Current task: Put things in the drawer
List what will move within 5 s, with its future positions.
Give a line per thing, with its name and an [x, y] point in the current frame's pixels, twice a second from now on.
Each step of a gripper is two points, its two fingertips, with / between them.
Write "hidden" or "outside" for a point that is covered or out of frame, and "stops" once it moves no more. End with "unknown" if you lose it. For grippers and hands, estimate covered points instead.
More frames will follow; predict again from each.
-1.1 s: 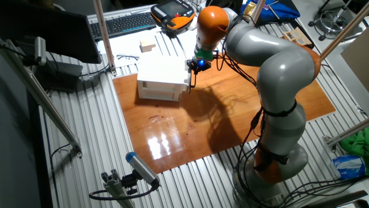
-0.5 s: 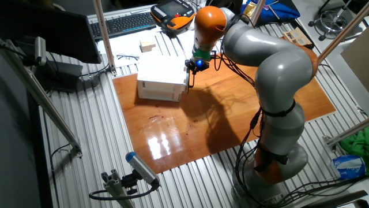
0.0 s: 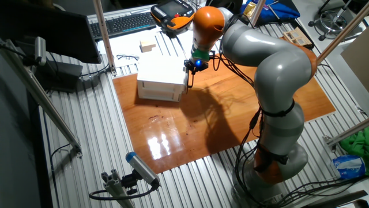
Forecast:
gripper: [193, 72]/[194, 72] [191, 72]/[192, 72] [190, 73]/[191, 73] [189, 73]/[190, 73] [189, 73]/[190, 73] [189, 73]/[190, 73] [188, 73]/[190, 74] [187, 72]/[192, 73] [189, 69]/[197, 70] [198, 66]/[203, 67] [204, 65]/[204, 65]

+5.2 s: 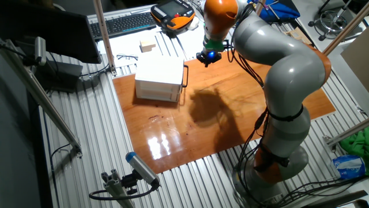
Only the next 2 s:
gripper: [205, 65]/[205, 65] [212, 61]/[212, 61] stops

